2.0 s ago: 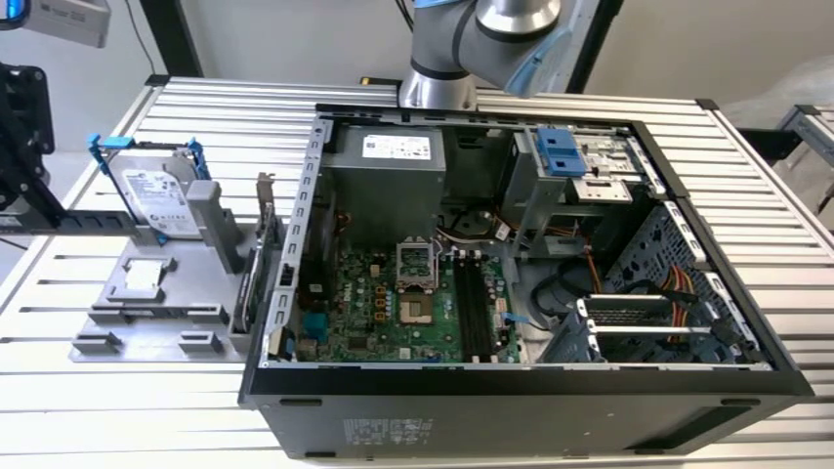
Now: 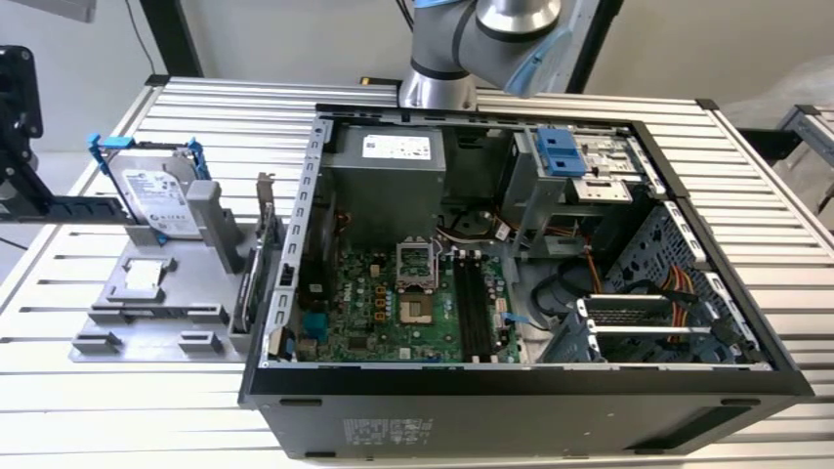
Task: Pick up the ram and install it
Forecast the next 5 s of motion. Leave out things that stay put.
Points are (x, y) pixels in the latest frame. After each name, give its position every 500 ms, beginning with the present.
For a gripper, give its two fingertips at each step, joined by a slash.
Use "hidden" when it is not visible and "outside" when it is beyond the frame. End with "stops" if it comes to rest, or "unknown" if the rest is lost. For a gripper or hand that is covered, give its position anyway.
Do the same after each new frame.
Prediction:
RAM stick: (26, 208) (22, 205) (20, 202) (17, 199) (17, 198) (20, 197) (23, 197) (29, 197) (38, 197) (45, 197) (51, 197)
gripper: (39, 207)/(39, 207) (36, 204)/(36, 204) (33, 200)/(33, 200) (31, 198)/(31, 198) (29, 195)/(29, 195) (29, 195)/(29, 195) (33, 194)/(33, 194) (43, 194)/(43, 194) (51, 193)/(51, 193) (58, 193)/(58, 193) (64, 193)/(64, 193)

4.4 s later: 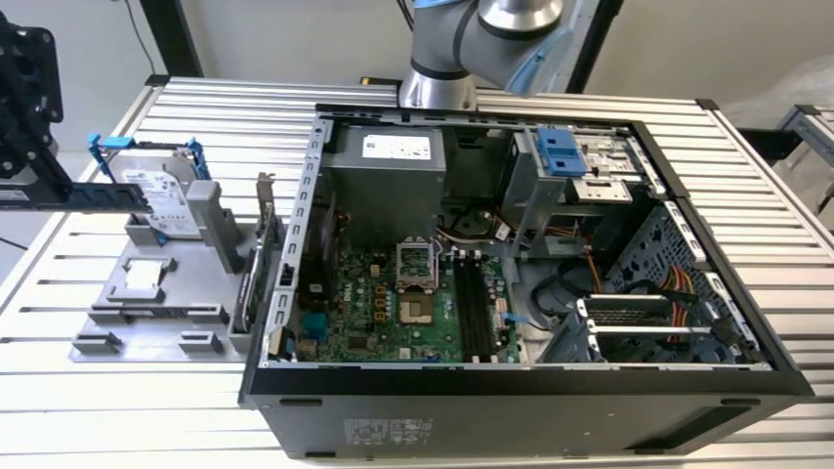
RAM stick: (44, 197) (50, 197) (56, 196) (62, 195) (67, 195) (71, 195) (76, 195) (80, 195) (85, 194) (90, 194) (94, 194)
gripper: (57, 193)/(57, 193) (63, 193)/(63, 193) (68, 193)/(68, 193) (74, 193)/(74, 193) (79, 193)/(79, 193) (84, 193)/(84, 193) (88, 193)/(88, 193) (93, 193)/(93, 193) (97, 193)/(97, 193) (101, 192)/(101, 192) (106, 192)/(106, 192)

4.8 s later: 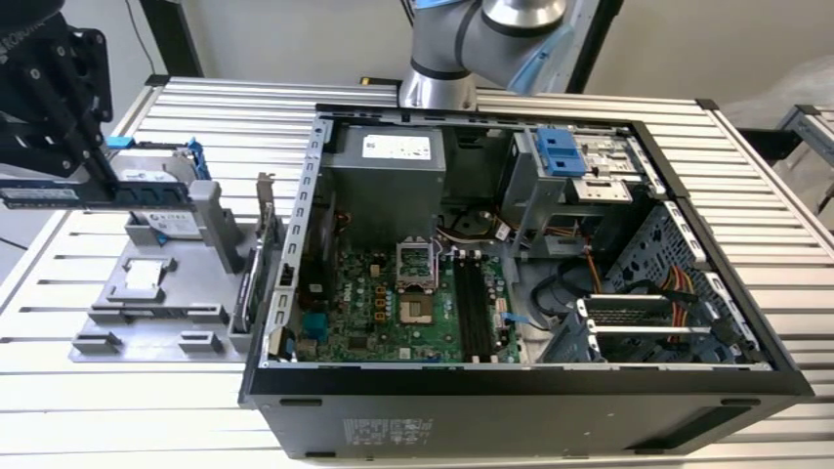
RAM stick: (92, 194) (96, 194) (100, 194) (103, 194) (107, 193) (108, 193) (108, 193) (115, 193) (121, 193) (128, 193) (134, 194)
gripper: (104, 192)/(104, 192) (108, 192)/(108, 192) (112, 192)/(112, 192) (116, 191)/(116, 191) (120, 191)/(120, 191) (121, 191)/(121, 191) (121, 191)/(121, 191) (126, 191)/(126, 191) (133, 191)/(133, 191) (140, 191)/(140, 191) (147, 191)/(147, 191)

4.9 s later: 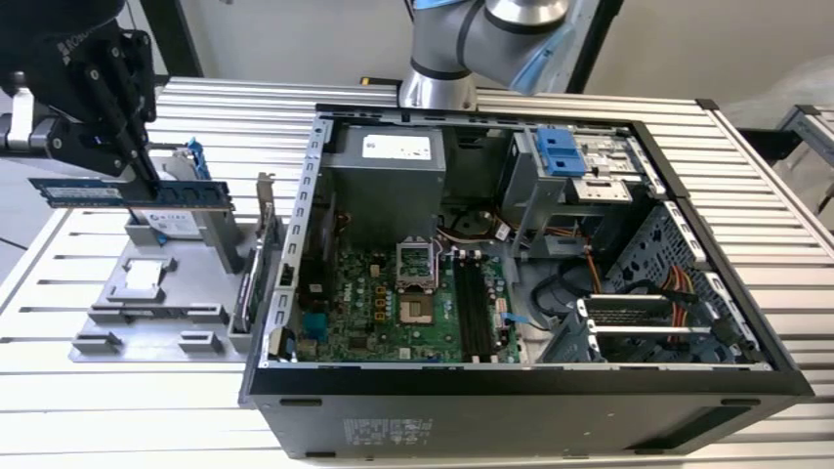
RAM stick: (133, 194) (139, 194) (145, 194) (151, 194) (156, 194) (162, 194) (167, 194) (172, 194) (179, 194) (183, 194) (188, 194)
gripper: (145, 191)/(145, 191) (152, 191)/(152, 191) (158, 192)/(158, 192) (164, 192)/(164, 192) (169, 192)/(169, 192) (174, 192)/(174, 192) (179, 192)/(179, 192) (184, 192)/(184, 192) (190, 192)/(190, 192) (195, 192)/(195, 192) (200, 192)/(200, 192)

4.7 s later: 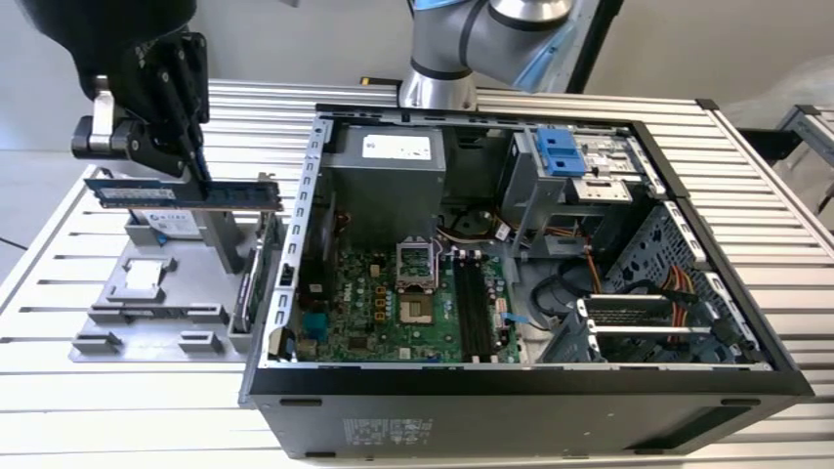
RAM stick: (185, 194) (190, 194) (195, 194) (200, 194) (205, 194) (209, 194) (214, 194) (218, 194) (223, 194) (228, 195) (232, 195)
gripper: (197, 192)/(197, 192) (202, 192)/(202, 192) (207, 192)/(207, 192) (212, 192)/(212, 193) (217, 193)/(217, 193) (222, 193)/(222, 193) (227, 193)/(227, 193) (232, 193)/(232, 193) (237, 193)/(237, 193) (242, 193)/(242, 193) (246, 193)/(246, 193)

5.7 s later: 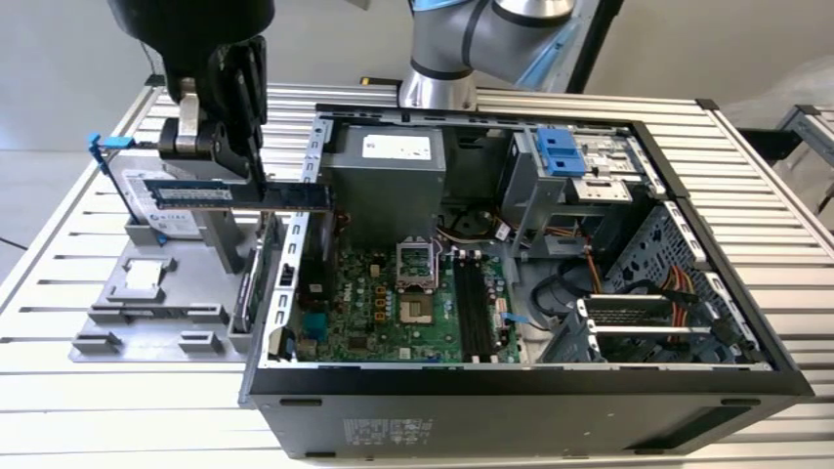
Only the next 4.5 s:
RAM stick: (238, 195) (244, 195) (249, 195) (254, 195) (259, 195) (264, 195) (268, 195) (273, 195) (278, 195) (281, 195)
gripper: (253, 193)/(253, 193) (258, 193)/(258, 193) (263, 193)/(263, 193) (267, 193)/(267, 193) (272, 194)/(272, 194) (276, 194)/(276, 194) (281, 194)/(281, 194) (286, 194)/(286, 194) (291, 194)/(291, 194) (295, 194)/(295, 194)

